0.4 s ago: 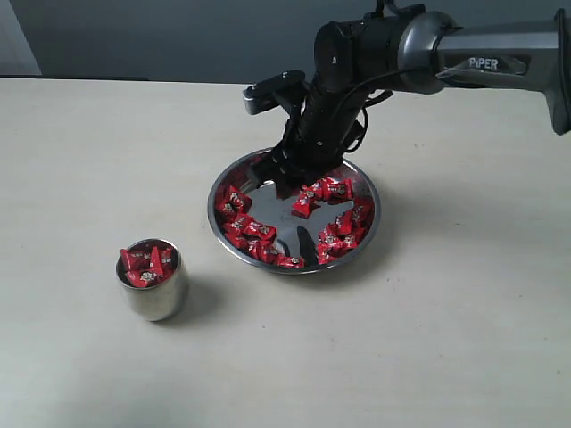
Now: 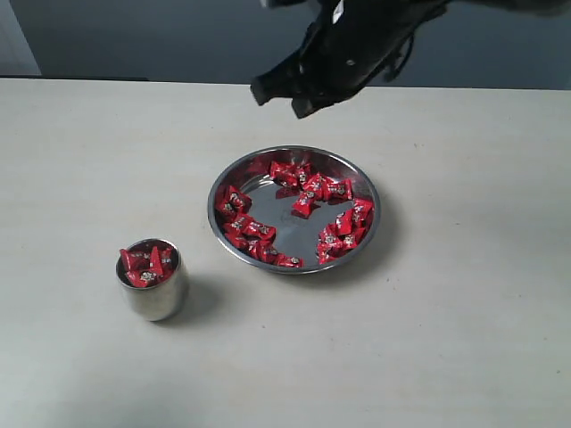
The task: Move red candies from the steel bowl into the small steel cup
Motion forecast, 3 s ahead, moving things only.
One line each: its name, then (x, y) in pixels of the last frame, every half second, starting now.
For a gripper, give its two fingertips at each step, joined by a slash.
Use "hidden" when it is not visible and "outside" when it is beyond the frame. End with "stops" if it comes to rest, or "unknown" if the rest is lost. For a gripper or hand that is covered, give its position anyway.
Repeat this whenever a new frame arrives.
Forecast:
robot's right gripper: (292, 113)/(293, 112) (445, 180)/(446, 180) outside outside outside stops

